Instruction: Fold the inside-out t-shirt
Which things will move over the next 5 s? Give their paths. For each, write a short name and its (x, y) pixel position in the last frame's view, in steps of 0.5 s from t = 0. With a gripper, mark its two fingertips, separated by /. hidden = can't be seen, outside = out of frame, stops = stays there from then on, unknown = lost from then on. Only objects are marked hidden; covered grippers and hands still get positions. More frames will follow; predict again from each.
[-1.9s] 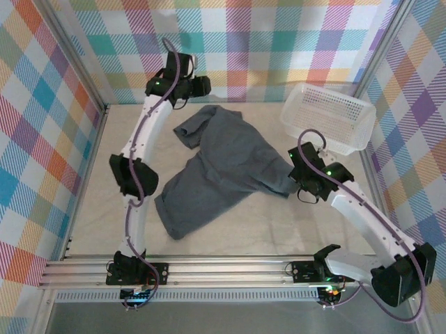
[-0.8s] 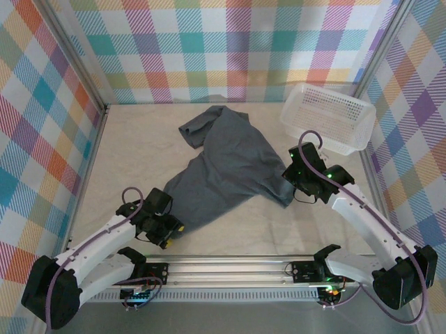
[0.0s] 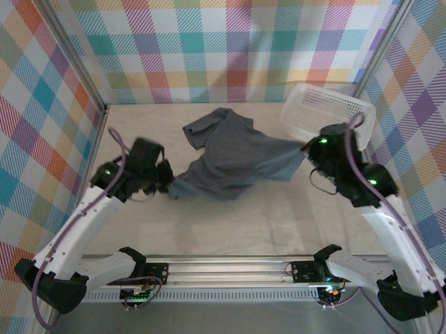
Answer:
dark gray t-shirt: (233, 156) (246, 182) (259, 208) (259, 208) (257, 194) (253, 158) (248, 122) (247, 118) (246, 122) (243, 124) (237, 123)
robot's left gripper: (169, 177)/(169, 177) (166, 135)/(166, 135) (185, 171)/(186, 170) (177, 167)/(182, 166) (183, 171)/(187, 171) (185, 163)/(185, 162) (76, 90)/(76, 90) (76, 88)/(77, 88) (118, 73)/(118, 73) (26, 86)/(27, 86) (129, 38)/(130, 38)
robot's right gripper: (312, 143)/(313, 144) (356, 112)/(357, 112) (313, 172)/(313, 172) (310, 168)/(310, 168) (305, 172)/(305, 172) (312, 157)/(312, 157) (408, 66)/(408, 66) (440, 42)/(440, 42) (368, 18)/(368, 18) outside outside

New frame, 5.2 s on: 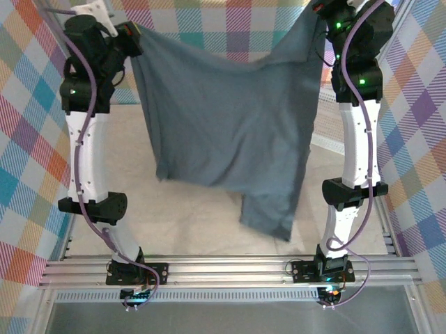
dark gray t-shirt: (235, 122) (240, 59) (224, 142) (224, 156) (223, 166) (223, 166) (221, 166) (220, 166) (223, 167) (224, 168) (228, 170)
robot's left gripper: (129, 24)/(130, 24) (108, 37)/(108, 37) (145, 164)/(145, 164) (119, 183)/(124, 177) (150, 158)/(159, 151) (167, 178)/(173, 173) (149, 181)/(152, 179) (164, 172)/(176, 165) (154, 181)/(168, 174) (152, 182)/(166, 175) (145, 188)/(158, 181)
robot's right gripper: outside outside (289, 166)/(289, 166) (314, 200)/(315, 204) (281, 152)/(288, 159) (270, 168)/(280, 171) (306, 175)/(306, 175) (264, 160)/(280, 162) (296, 158)/(300, 159) (298, 178)/(310, 185) (304, 194)/(304, 194)

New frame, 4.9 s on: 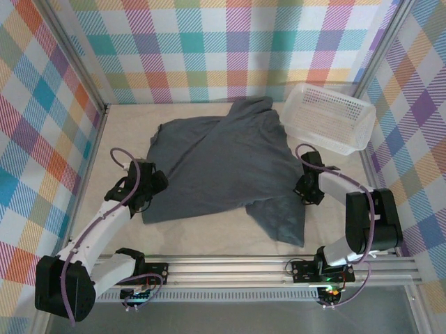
dark gray t-shirt: (227, 169) (233, 174) (236, 176) (238, 178) (237, 178) (238, 176) (238, 171) (238, 169) (236, 169) (233, 166) (232, 165)
robot's left gripper: (146, 186)/(160, 178) (135, 212)/(146, 202) (150, 234)/(159, 226) (149, 226)/(150, 225) (139, 220)/(139, 219) (142, 194)/(142, 194) (144, 188)/(145, 188) (138, 188)/(145, 181) (164, 183)/(176, 180) (163, 186)/(175, 181) (166, 168)/(173, 165)
robot's right gripper: (304, 195)/(305, 196) (315, 196)/(315, 196) (317, 205)/(317, 205) (316, 205)/(316, 205) (316, 218)/(316, 218) (315, 196)/(315, 196) (313, 181)/(313, 181) (310, 184)/(319, 193) (299, 216)/(304, 221) (275, 181)/(275, 181) (292, 169)/(294, 171)

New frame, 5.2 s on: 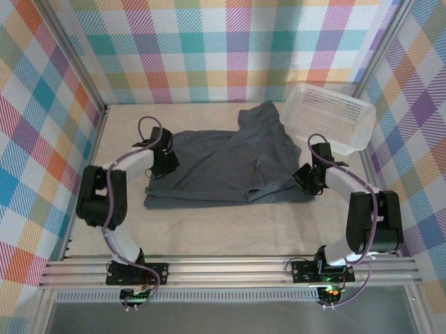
dark gray t-shirt: (232, 165) (226, 180) (226, 185) (228, 188) (227, 189) (224, 189) (218, 186) (214, 185) (213, 185) stops
robot's left gripper: (170, 169)/(171, 169) (156, 192)/(156, 191) (147, 188)/(155, 181) (154, 158)/(165, 154) (157, 157)/(157, 157) (144, 154)/(144, 154) (133, 154)/(134, 154) (129, 155)/(130, 155) stops
robot's right gripper: (299, 182)/(299, 182) (297, 194)/(297, 194) (290, 180)/(296, 183) (271, 145)/(282, 147) (270, 149)/(281, 151) (268, 160)/(277, 162) (262, 139)/(272, 140) (256, 130)/(266, 130) (250, 133)/(259, 134) stops

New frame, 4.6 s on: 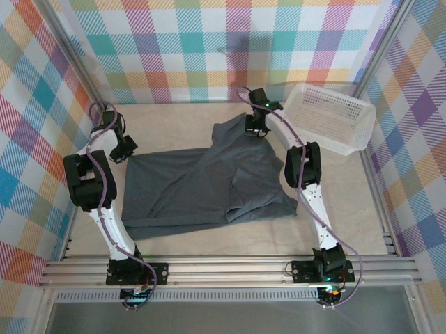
dark gray t-shirt: (210, 184) (210, 184) (208, 184) (207, 188) (208, 193) (208, 196) stops
robot's left gripper: (127, 155)/(127, 155) (127, 155)/(127, 155) (124, 155)/(125, 155) (125, 159)/(126, 159) (124, 180)/(124, 180) (115, 184)/(116, 184) (115, 181)/(122, 174) (132, 171)/(141, 165) (133, 176)/(141, 169) (141, 182)/(149, 176) (151, 186)/(159, 181)
robot's right gripper: (249, 128)/(259, 128) (249, 132)/(256, 132) (254, 129)/(254, 129) (254, 125)/(254, 125) (264, 143)/(264, 143) (268, 152)/(268, 152) (265, 144)/(275, 147) (260, 147)/(268, 149) (266, 153)/(266, 153) (260, 177)/(270, 179) (238, 166)/(243, 166)

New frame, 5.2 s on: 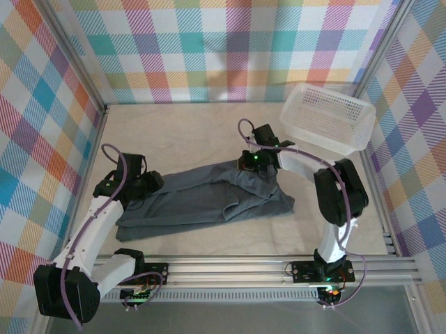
dark gray t-shirt: (208, 198) (207, 198) (207, 198) (206, 195) (205, 190) (203, 184) stops
robot's left gripper: (150, 186)/(159, 181) (152, 189)/(157, 187) (169, 200)/(170, 200) (177, 204)/(177, 204) (182, 174)/(183, 174) (206, 137)/(206, 137) (176, 150)/(189, 147) (169, 209)/(184, 199) (172, 226)/(181, 219) (163, 229)/(172, 221) (167, 228)/(172, 224)
robot's right gripper: (239, 167)/(239, 167) (241, 184)/(247, 185) (254, 184)/(256, 184) (250, 195)/(252, 196) (261, 177)/(264, 177) (229, 195)/(231, 195) (235, 190)/(244, 193) (233, 209)/(239, 211) (230, 212)/(230, 212) stops

